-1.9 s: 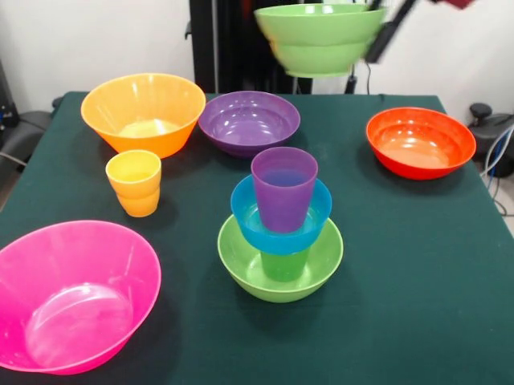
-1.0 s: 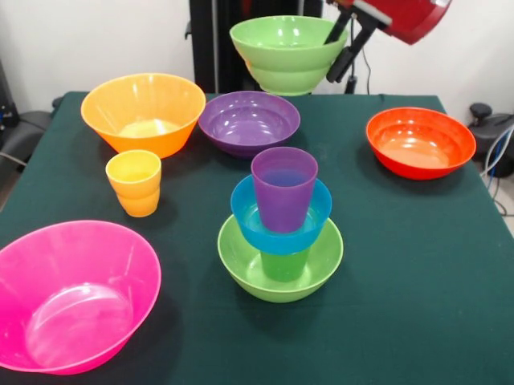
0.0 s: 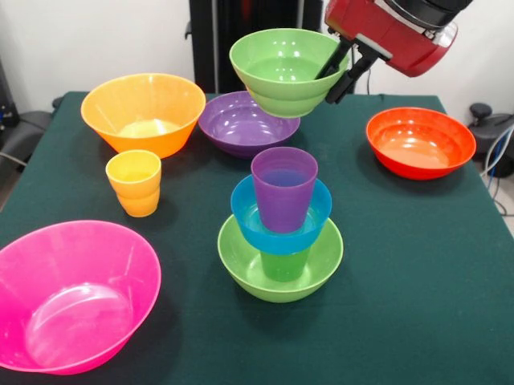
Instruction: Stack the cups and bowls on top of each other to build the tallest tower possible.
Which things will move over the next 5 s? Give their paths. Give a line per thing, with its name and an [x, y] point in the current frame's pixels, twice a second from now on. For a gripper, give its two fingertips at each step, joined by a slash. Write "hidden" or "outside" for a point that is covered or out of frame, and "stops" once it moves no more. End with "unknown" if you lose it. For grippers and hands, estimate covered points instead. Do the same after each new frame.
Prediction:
small light green bowl: [288, 71] [292, 74] [295, 93] [288, 107] [284, 117] [282, 127] [281, 132] stops
gripper: [326, 99]/[326, 99] [329, 103]/[329, 103] [334, 119]/[334, 119] [327, 135]/[327, 135] [323, 143]/[323, 143] [320, 153]/[320, 153] [318, 159]/[318, 159] stops

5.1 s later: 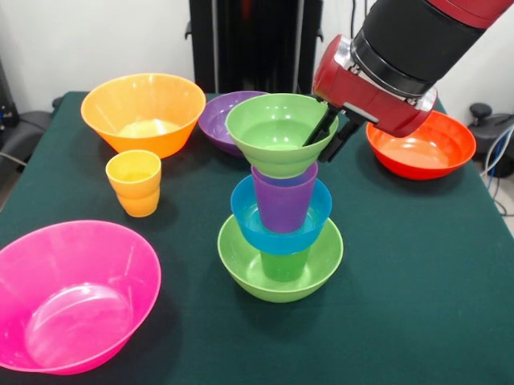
small light green bowl: [282, 133] [284, 133] [283, 134] [281, 136] [281, 136] [281, 136] [286, 136] [288, 136] [287, 140] [287, 148] [287, 148]
gripper: [319, 159]/[319, 159] [320, 159]/[320, 159] [318, 159]/[318, 159] [316, 161]/[316, 161] [316, 161]/[316, 161] [317, 161]/[317, 161] [322, 161]/[322, 161] [322, 161]/[322, 161] [323, 164]/[323, 164] [323, 171]/[323, 171] [323, 171]/[323, 171]

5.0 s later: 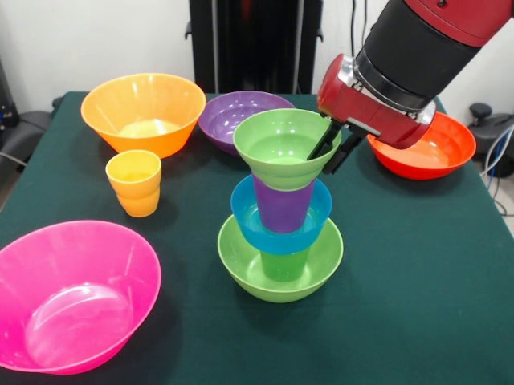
small light green bowl: [287, 148] [288, 148] [285, 144] [284, 136] [282, 128] [279, 121] [278, 118] [278, 120] [278, 121] [279, 123] [285, 130]
gripper: [323, 171]/[323, 171] [323, 171]/[323, 171] [320, 166]/[320, 166] [319, 159]/[319, 159] [317, 150]/[317, 150] [313, 143]/[313, 143] [313, 139]/[313, 139] [313, 143]/[313, 143] [313, 144]/[313, 144] [313, 144]/[313, 144] [320, 153]/[320, 153]

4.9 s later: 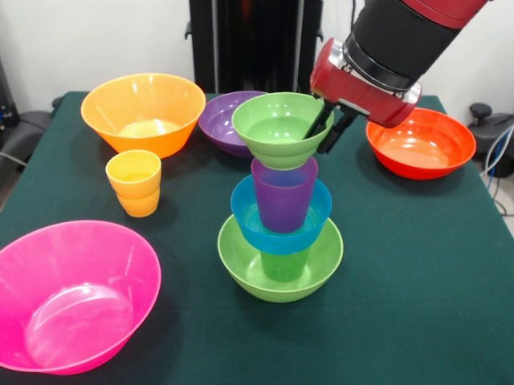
small light green bowl: [283, 129] [292, 135] [300, 135] [304, 136] [303, 136] [301, 135] [301, 134] [300, 134] [300, 134] [297, 133] [292, 132]
gripper: [318, 152]/[318, 152] [328, 156]/[328, 156] [337, 156]/[337, 156] [338, 157]/[338, 157] [337, 156]/[337, 156] [336, 156]/[336, 156] [334, 155]/[334, 155] [334, 155]/[334, 155] [334, 155]/[334, 155] [331, 154]/[331, 154] [325, 154]/[325, 154]

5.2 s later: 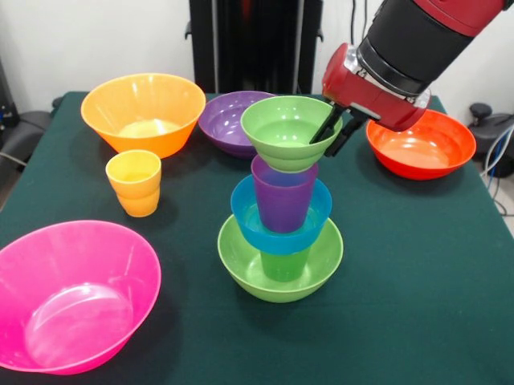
small light green bowl: [292, 132] [291, 132] [286, 128] [282, 128] [282, 135] [281, 143] [276, 145] stops
gripper: [325, 154]/[325, 154] [324, 153]/[324, 153] [319, 150]/[319, 150] [312, 148]/[312, 148] [314, 157]/[314, 157] [316, 163]/[316, 163] [317, 164]/[314, 163] [330, 170]/[300, 156] [330, 167]/[300, 153] [346, 116]/[313, 99] [367, 66]/[328, 49]

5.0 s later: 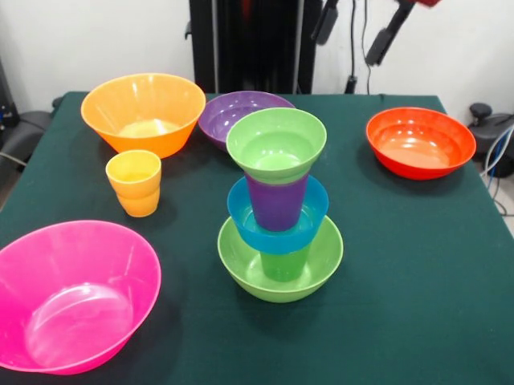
gripper: [367, 66]/[328, 49] outside outside outside [84, 45]/[44, 40] [65, 83]/[28, 78] [105, 128]/[71, 127] [143, 159]/[112, 160] [144, 187]/[115, 188] [134, 197]/[134, 197] [139, 197]/[129, 197]

